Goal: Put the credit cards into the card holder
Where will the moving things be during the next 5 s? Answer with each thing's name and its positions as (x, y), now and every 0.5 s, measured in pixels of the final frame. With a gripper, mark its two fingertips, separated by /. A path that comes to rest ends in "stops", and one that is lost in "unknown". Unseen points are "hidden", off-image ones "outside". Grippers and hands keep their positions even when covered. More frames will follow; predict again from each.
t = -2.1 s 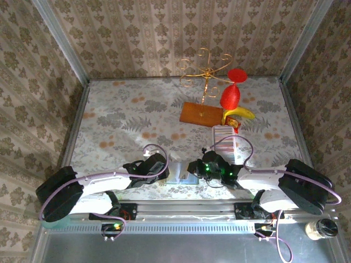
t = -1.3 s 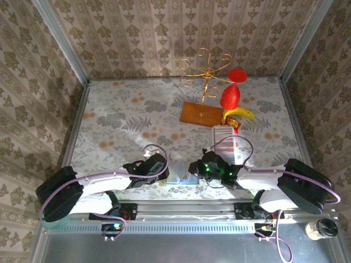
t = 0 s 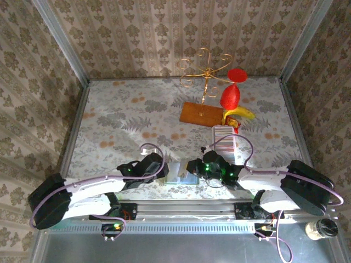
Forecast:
gold credit card: (185, 169) (188, 170) (187, 170) (186, 171) (185, 171) (184, 170) (182, 172) (179, 173) (178, 173) (177, 173) (175, 174)
robot's left gripper: (163, 167)/(167, 166) (171, 169)/(174, 169) (170, 170)/(173, 170) (170, 170)/(172, 170) (170, 170)/(172, 170) (170, 170)/(171, 170) (170, 170)/(171, 170) (170, 170)/(171, 170) (166, 170)/(170, 170) (161, 173)/(163, 173) (161, 175)/(163, 174)
robot's right gripper: (187, 167)/(187, 167) (190, 168)/(190, 168) (189, 168)/(189, 168) (187, 168)/(187, 168) (188, 168)/(188, 168) (187, 168)/(187, 168) (186, 172)/(186, 172) (184, 172)/(184, 172) (181, 171)/(182, 172) (180, 172)/(183, 173) (177, 172)/(180, 173)

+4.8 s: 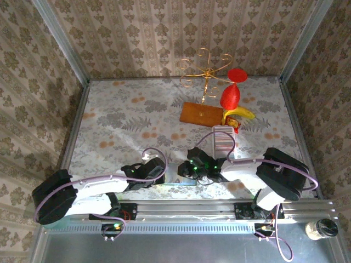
robot's left gripper: (161, 175)/(163, 174) (162, 174)/(163, 174) (163, 175)/(163, 175) (162, 175)/(163, 175) (162, 176)/(163, 176) (162, 176)/(163, 176) (162, 176)/(163, 176) (162, 176)/(163, 176) (161, 177)/(162, 177) (160, 177)/(161, 177) (153, 176)/(154, 175)
robot's right gripper: (179, 172)/(182, 173) (178, 173)/(182, 174) (177, 175)/(179, 175) (178, 174)/(184, 174) (186, 180)/(192, 180) (187, 182)/(195, 182) (187, 179)/(196, 180) (184, 180)/(193, 180) (178, 179)/(187, 179) (170, 176)/(179, 177) (163, 176)/(171, 177)

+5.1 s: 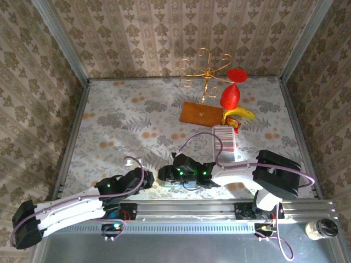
robot's left gripper: (152, 175)/(152, 175) (145, 174)/(146, 174) (149, 175)/(151, 175) (155, 176)/(158, 175) (159, 176)/(160, 176) (159, 176)/(159, 176) (154, 175)/(154, 175) (151, 176)/(152, 176) (145, 176)/(148, 175) (145, 176)/(153, 174) (157, 176)/(164, 176)
robot's right gripper: (160, 175)/(167, 177) (158, 165)/(166, 165) (183, 177)/(191, 177) (183, 180)/(193, 181) (176, 179)/(186, 179) (169, 176)/(178, 178) (163, 175)/(171, 177) (155, 172)/(163, 175) (146, 168)/(154, 169) (167, 138)/(177, 135) (210, 168)/(212, 150)

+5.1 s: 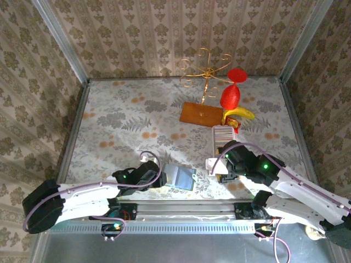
green card holder with clear sleeves: (178, 177) (182, 176) (186, 176) stops
beige credit card: hidden hidden hidden hidden hidden hidden hidden hidden hidden (218, 149) (205, 162)
robot's left gripper: (159, 177)/(165, 177) (169, 179)/(174, 180) (166, 177)/(173, 177) (163, 177)/(168, 177) (163, 178)/(168, 178) (164, 178)/(167, 178) (164, 178)/(167, 178) (164, 179)/(166, 179) (164, 179)/(166, 179) (165, 178)/(166, 178) (164, 174)/(167, 174)
robot's right gripper: (218, 173)/(218, 154) (228, 171)/(224, 152) (225, 168)/(220, 150) (225, 167)/(222, 153) (226, 165)/(224, 159) (226, 164)/(224, 157) (226, 163)/(225, 158) (226, 162)/(225, 157) (227, 161)/(227, 158) (223, 162)/(223, 162) (200, 161)/(200, 161)

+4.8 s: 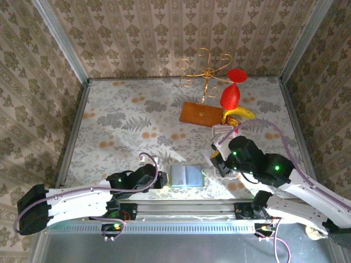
beige credit card: (211, 155) (195, 172) (190, 169) (191, 170) (190, 171) (188, 173) (186, 174) (186, 175) (184, 176) (181, 177) (180, 178)
robot's left gripper: (165, 176)/(167, 176) (166, 174)/(171, 173) (168, 176)/(174, 175) (169, 177)/(173, 176) stops
robot's right gripper: (211, 158)/(211, 158) (196, 172)/(196, 172) (191, 169)/(191, 169) (192, 171)/(192, 171) (191, 171)/(191, 171) (189, 172)/(189, 172) (189, 175)/(189, 175) (188, 176)/(188, 176) (189, 177)/(193, 178) (185, 178)/(189, 179) (186, 177)/(189, 178)

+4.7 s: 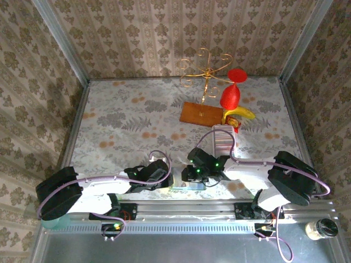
robot's left gripper: (170, 179)/(173, 179) (170, 179)/(173, 179) (171, 179)/(173, 179) (171, 179)/(173, 179) (171, 179)/(173, 179) (171, 179)/(173, 179) (171, 179)/(173, 179) (168, 177)/(170, 177) (160, 175)/(162, 175) (163, 174)/(164, 173) (164, 174)/(165, 174)
robot's right gripper: (184, 178)/(189, 179) (186, 179)/(189, 179) (184, 180)/(189, 180) (194, 183)/(202, 184) (193, 185)/(202, 185) (189, 183)/(198, 183) (188, 182)/(197, 182) (178, 178)/(186, 179) (173, 177)/(182, 177) (194, 177)/(198, 177) (181, 177)/(184, 177)

